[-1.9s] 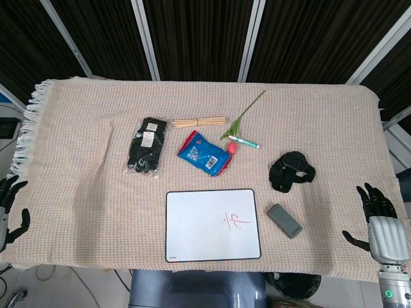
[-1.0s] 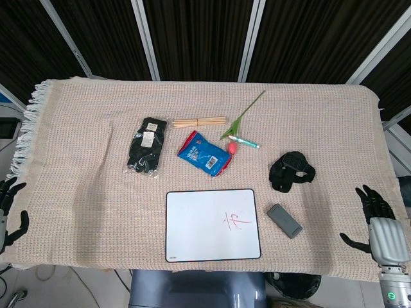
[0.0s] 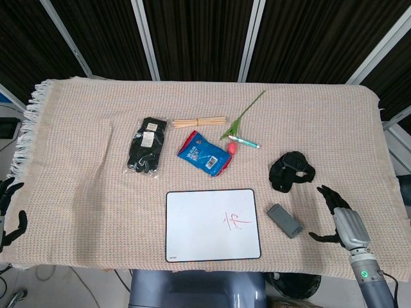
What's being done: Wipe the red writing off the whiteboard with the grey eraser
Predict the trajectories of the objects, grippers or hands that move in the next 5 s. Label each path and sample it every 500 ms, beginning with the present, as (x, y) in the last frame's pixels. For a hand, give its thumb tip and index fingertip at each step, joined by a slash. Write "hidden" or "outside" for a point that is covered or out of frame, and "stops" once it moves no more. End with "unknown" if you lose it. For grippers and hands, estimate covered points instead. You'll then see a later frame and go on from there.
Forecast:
grey eraser: (284, 221) (284, 221) (284, 221) (284, 221) (284, 221) (283, 220) (277, 211) (259, 202) (231, 207) (227, 216) (234, 218)
right robot hand: (310, 234)/(318, 188) (295, 232)/(304, 187) (281, 233)/(289, 191) (279, 233)/(284, 200) (278, 230)/(282, 205) (277, 229)/(280, 207) (272, 221)/(275, 198) (254, 212)/(256, 189) (228, 216)/(226, 193) (224, 225)/(221, 203) (231, 227)/(228, 205)

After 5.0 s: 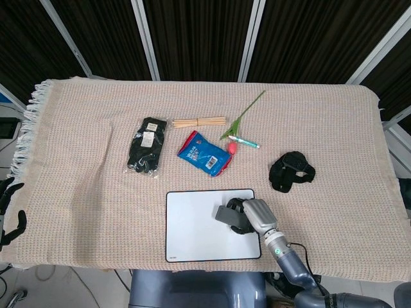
grey eraser: (234, 218) (246, 206) (243, 216) (238, 230) (239, 218) (241, 215) (234, 236) (229, 231) (240, 215) (257, 207) (273, 209)
whiteboard: (213, 225) (213, 225) (211, 227) (205, 229) stops
right robot hand: (231, 227)/(228, 205) (243, 215)/(240, 193) (241, 225)/(238, 203) (236, 240)/(233, 218) (236, 227)/(234, 205) (239, 224)/(236, 202) (232, 246)/(227, 223) (227, 241)/(223, 219) (237, 225)/(235, 203) (255, 216)/(253, 194) (270, 218)/(268, 196)

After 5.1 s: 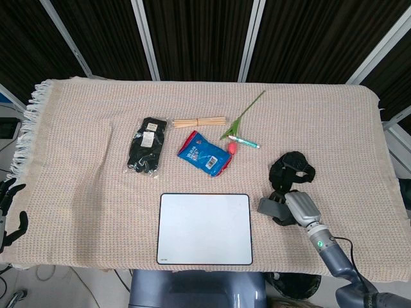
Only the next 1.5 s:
right robot hand: (274, 219)/(270, 197) (286, 225)/(277, 180) (312, 221)/(306, 171) (329, 228)/(336, 182)

